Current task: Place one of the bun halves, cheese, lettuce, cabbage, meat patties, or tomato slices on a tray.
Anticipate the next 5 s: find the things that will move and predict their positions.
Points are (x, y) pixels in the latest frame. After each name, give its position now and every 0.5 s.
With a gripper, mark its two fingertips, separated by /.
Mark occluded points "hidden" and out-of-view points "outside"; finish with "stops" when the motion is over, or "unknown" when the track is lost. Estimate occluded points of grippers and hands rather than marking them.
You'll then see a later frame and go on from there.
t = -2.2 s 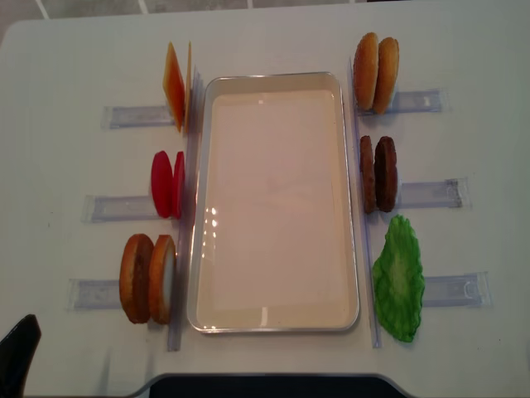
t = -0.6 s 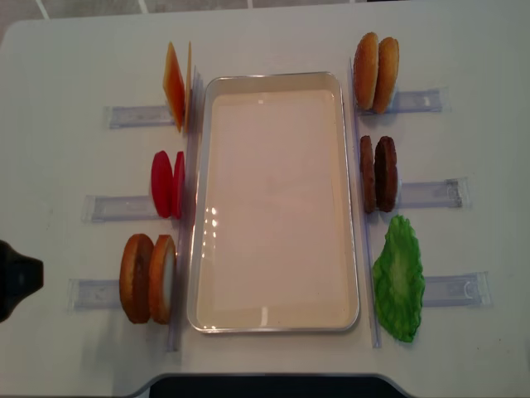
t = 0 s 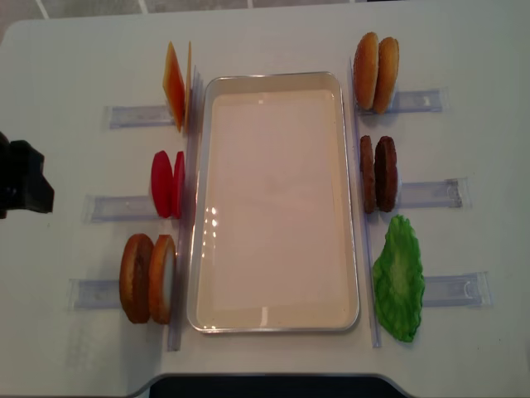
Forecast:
bun half with white cut face: (162, 279) (162, 279) (162, 279) (162, 279) (162, 279) (162, 279) (162, 279) (161, 280) (159, 281) (162, 277) (181, 259)
black robot gripper: (2, 218)/(50, 211) (4, 219)/(52, 212) (53, 226)/(101, 222) (98, 240)/(147, 238) (128, 261)/(174, 260) (136, 271)/(180, 272) (137, 280)/(180, 284) (138, 292)/(175, 297) (145, 289)/(162, 294) (148, 285)/(166, 290) (165, 268)/(183, 271)

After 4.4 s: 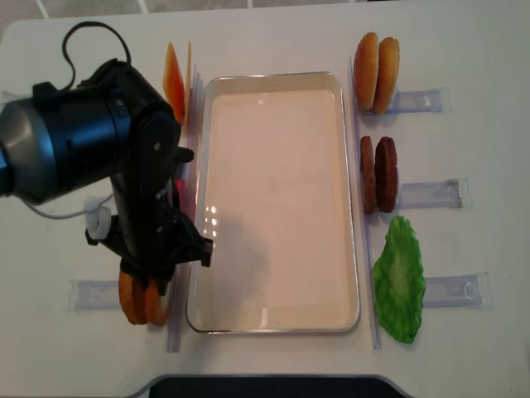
bun half with white cut face: (158, 281) (178, 262) (197, 244) (226, 226) (260, 219) (277, 229) (287, 240) (283, 246) (275, 255) (272, 260) (272, 260)
black robot gripper: (145, 289)/(162, 294) (162, 271)/(179, 275) (179, 254)/(196, 255) (206, 237)/(223, 237) (239, 231)/(256, 231) (257, 239)/(274, 240) (267, 250)/(283, 251) (260, 259)/(283, 258) (243, 267)/(277, 263) (211, 260)/(253, 259) (173, 246)/(219, 254)

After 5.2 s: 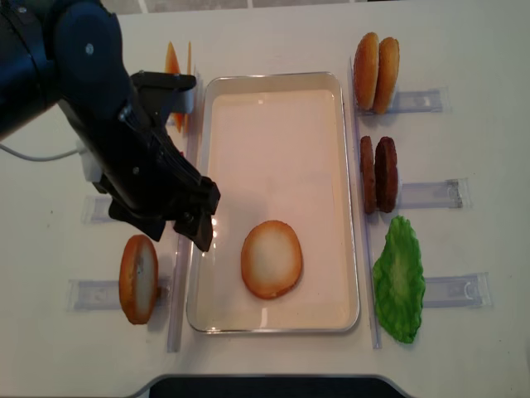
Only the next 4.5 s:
black robot gripper: (157, 240)/(205, 251) (78, 206)/(126, 208) (16, 192)/(60, 187) (8, 241)/(35, 236) (0, 290)/(9, 284) (0, 301)/(17, 296) (0, 313)/(25, 308) (0, 322)/(32, 318) stops

